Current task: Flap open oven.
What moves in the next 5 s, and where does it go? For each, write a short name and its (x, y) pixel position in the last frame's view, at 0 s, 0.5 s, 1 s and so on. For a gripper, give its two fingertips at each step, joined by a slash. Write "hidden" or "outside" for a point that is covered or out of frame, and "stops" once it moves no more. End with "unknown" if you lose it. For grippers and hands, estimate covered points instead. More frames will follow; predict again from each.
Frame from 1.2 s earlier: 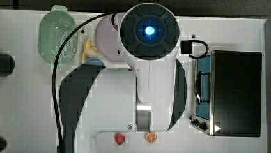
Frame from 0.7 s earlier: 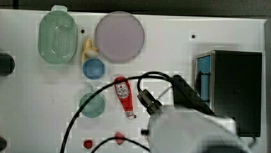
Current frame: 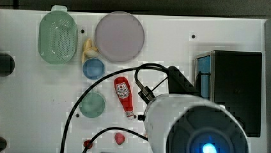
blue oven door with black handle: (203, 87) (203, 87) (203, 87) (203, 87) (203, 87) (203, 87) (203, 87) (198, 87) (191, 87) (184, 86) (180, 86)
gripper: (160, 113)/(153, 104) (167, 107)/(160, 101) (185, 98)/(178, 95) (203, 98)/(196, 95) (215, 95)/(207, 93) (213, 92)/(205, 91) (210, 93)/(203, 92) (208, 92)/(201, 91) (197, 89)/(190, 89) (174, 86)/(168, 86) (163, 91)/(159, 92)

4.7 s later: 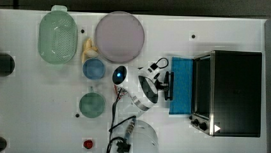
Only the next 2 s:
gripper: (167, 88)/(161, 89) (163, 90)/(159, 91) (162, 87)/(157, 87) (154, 74)/(149, 72) (148, 72)/(142, 67)

